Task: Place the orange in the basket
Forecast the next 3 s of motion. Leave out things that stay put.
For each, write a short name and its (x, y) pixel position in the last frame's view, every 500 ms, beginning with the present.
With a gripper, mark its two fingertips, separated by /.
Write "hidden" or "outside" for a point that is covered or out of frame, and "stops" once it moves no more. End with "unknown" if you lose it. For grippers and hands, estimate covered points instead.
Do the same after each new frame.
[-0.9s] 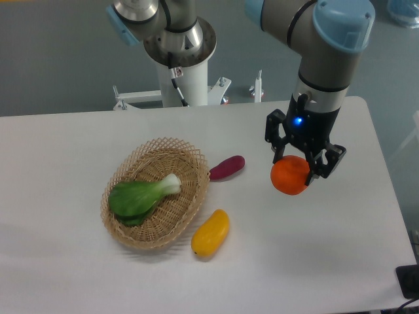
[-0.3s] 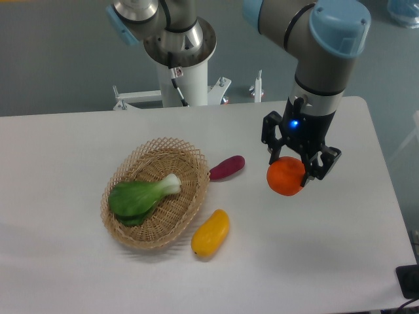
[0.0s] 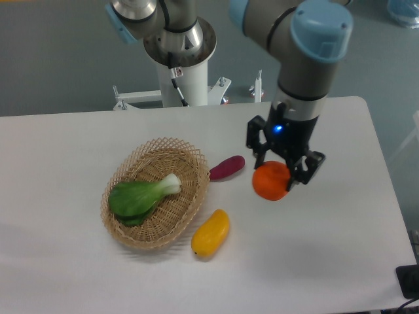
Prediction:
orange: (272, 181) (202, 197) (151, 192) (148, 186) (145, 179) (152, 169) (160, 162)
gripper: (290, 186)/(264, 169) (215, 204)/(188, 189) (163, 195)/(144, 179) (160, 195)/(143, 178) (152, 187)/(139, 169) (149, 184)/(133, 161) (152, 188)/(133, 162)

